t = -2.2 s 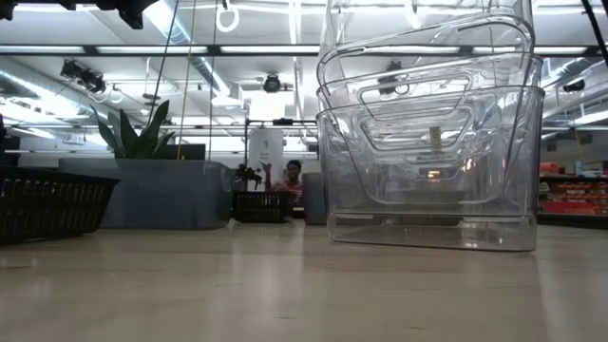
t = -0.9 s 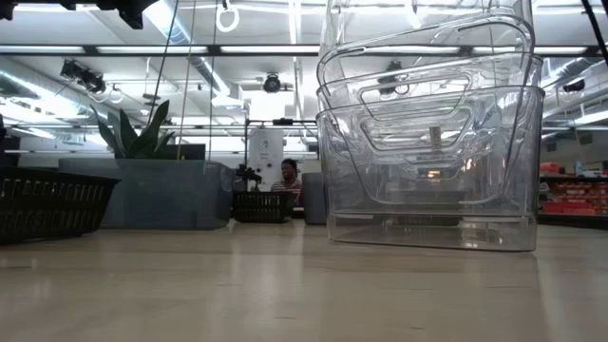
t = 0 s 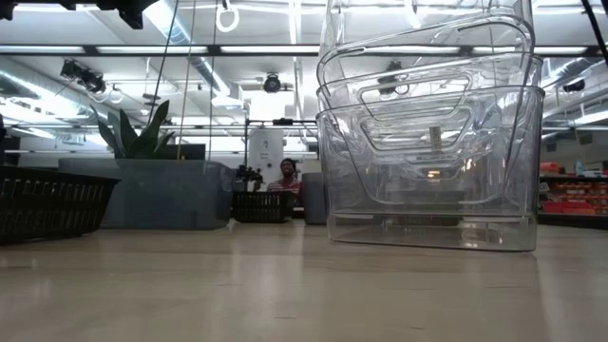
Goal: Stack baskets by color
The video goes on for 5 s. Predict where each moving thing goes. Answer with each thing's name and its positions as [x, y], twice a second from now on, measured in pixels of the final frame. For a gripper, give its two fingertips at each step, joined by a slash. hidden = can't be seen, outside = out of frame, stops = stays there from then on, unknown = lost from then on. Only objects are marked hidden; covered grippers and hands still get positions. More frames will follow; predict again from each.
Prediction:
robot's right gripper: outside/[400, 1] outside/[404, 9] outside outside outside outside outside outside outside outside outside

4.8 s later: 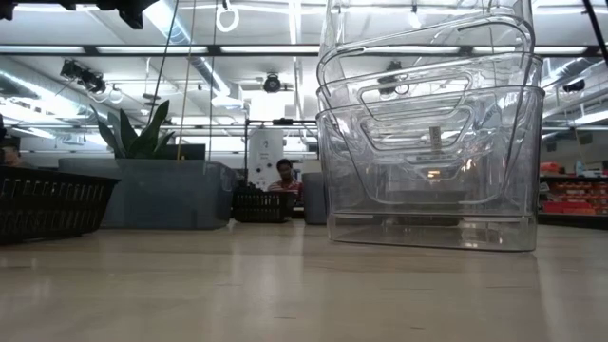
clear plastic bin: [426, 84] [426, 84] [426, 84] [429, 86] [433, 72] [437, 52] [430, 55] [456, 68] [462, 76] [457, 84] [459, 104]
clear plastic bin: [430, 139] [430, 139] [430, 139] [432, 141] [444, 141] [444, 141] [444, 141] [455, 146] [465, 143] [460, 139] [460, 139]
clear plastic bin: [431, 171] [431, 171] [431, 171] [433, 172] [445, 172] [445, 172] [445, 172] [457, 174] [466, 173] [462, 171] [462, 171]
robot's left gripper: outside outside outside outside outside outside outside outside outside [175, 2]/outside [172, 11]/outside
robot's right gripper: outside outside outside/[416, 12] outside/[416, 7] outside outside outside [444, 8]/[444, 9] [455, 54]/[456, 56] [428, 35]/[432, 50] outside/[412, 17]

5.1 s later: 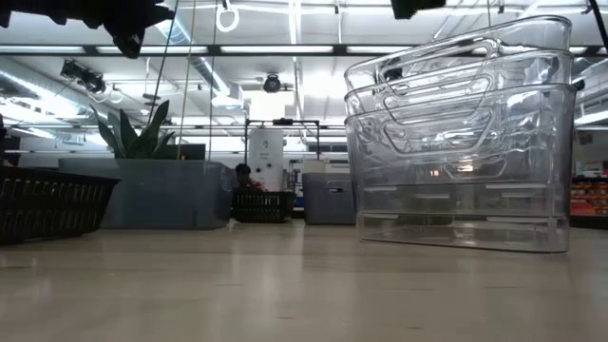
gray translucent bin: [148, 194] [148, 194] [148, 194] [148, 194] [148, 194] [148, 194] [147, 194] [139, 194] [159, 188] [179, 148] [206, 95]
robot's left gripper: [172, 14]/outside [177, 40]/[171, 25] [177, 86]/[172, 72] [178, 111]/[177, 100] [171, 124]/[163, 105] [210, 150]/[220, 140] [219, 176]/[235, 169] [218, 193]/[234, 189] [214, 189]/[215, 189] [217, 108]/[217, 108] [199, 57]/[200, 57]
robot's right gripper: outside/[406, 13] outside outside/[381, 5] outside/[382, 2] outside outside outside outside/[406, 1] outside stops

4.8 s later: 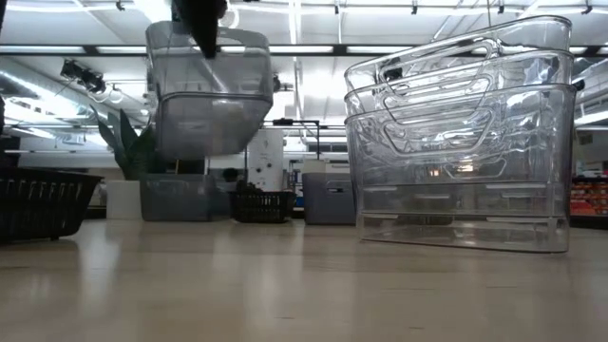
gray translucent bin: [209, 91] [201, 103] [195, 124] [188, 151] [182, 170] [173, 170] [168, 178] [168, 185] stops
gray translucent bin: [185, 198] [185, 198] [185, 198] [184, 198] [181, 198] [172, 197] stops
robot's left gripper: [210, 56]/[210, 56] [187, 77]/[187, 77] [178, 124]/[178, 124] [185, 146]/[185, 146] [166, 161]/[166, 161] [161, 156]/[160, 156] [161, 153]/[158, 151] [221, 118]/[220, 115] [264, 98]/[264, 95] [312, 114]/[317, 112] [341, 160]/[345, 160]
robot's right gripper: outside outside outside outside outside outside outside outside [342, 11]/[345, 21] outside outside

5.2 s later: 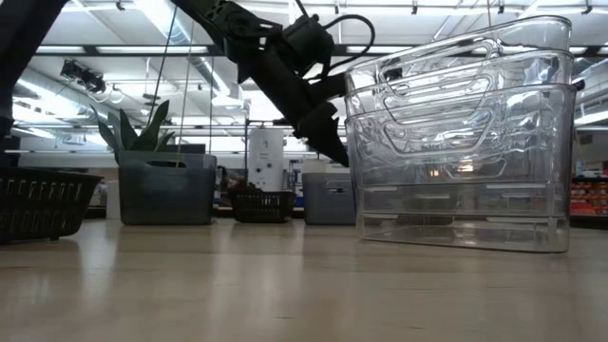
gray translucent bin: [335, 199] [335, 199] [335, 188] [311, 144] [247, 98] [191, 107] [168, 136] [165, 149] [159, 154] [158, 165] [158, 165]
robot's left gripper: [347, 161]/[351, 163] [349, 178]/[352, 180] [335, 192]/[335, 192] [325, 129]/[325, 129] [229, 82]/[229, 82] [179, 95]/[179, 95] [157, 120]/[157, 120] [153, 134]/[153, 134] [150, 134]/[147, 133] [188, 77]/[185, 67] [97, 40]/[89, 18]

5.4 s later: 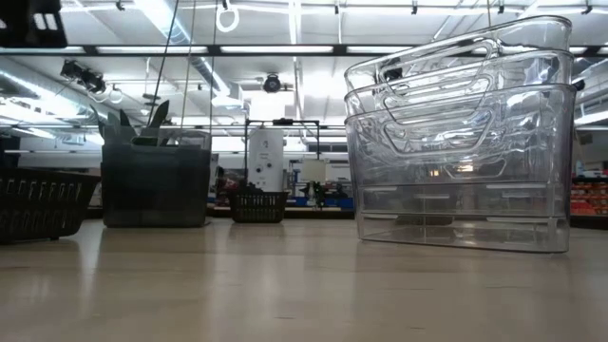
black slotted basket: [40, 204] [40, 204] [40, 204] [74, 165] [131, 99] [188, 33] [257, 96] [253, 144] [257, 160] [257, 184] [257, 202]
robot's left gripper: [18, 24]/outside outside outside outside outside outside [265, 80]/[266, 79] [258, 136]/[258, 135] [264, 154]/[264, 154] [263, 179]/[263, 180] [289, 151]/[290, 152]

